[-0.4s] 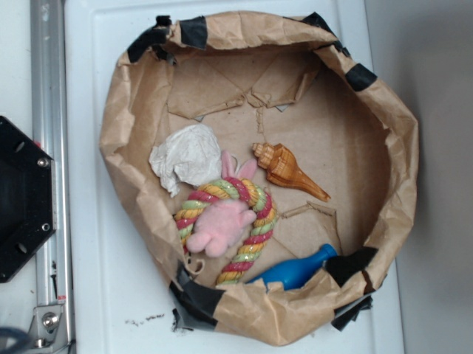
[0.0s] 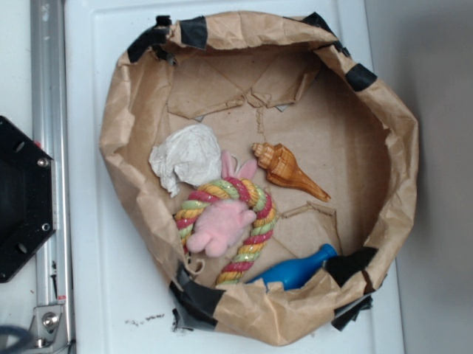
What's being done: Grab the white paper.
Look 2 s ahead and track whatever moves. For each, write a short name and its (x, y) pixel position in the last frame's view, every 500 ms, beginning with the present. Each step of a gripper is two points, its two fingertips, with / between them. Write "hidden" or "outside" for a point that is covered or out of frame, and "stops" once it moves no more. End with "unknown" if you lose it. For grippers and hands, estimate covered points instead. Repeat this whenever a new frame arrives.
black robot gripper: outside (177, 151)/(240, 176) (194, 133)/(250, 161) (182, 136)/(237, 163) (169, 139)/(225, 166)

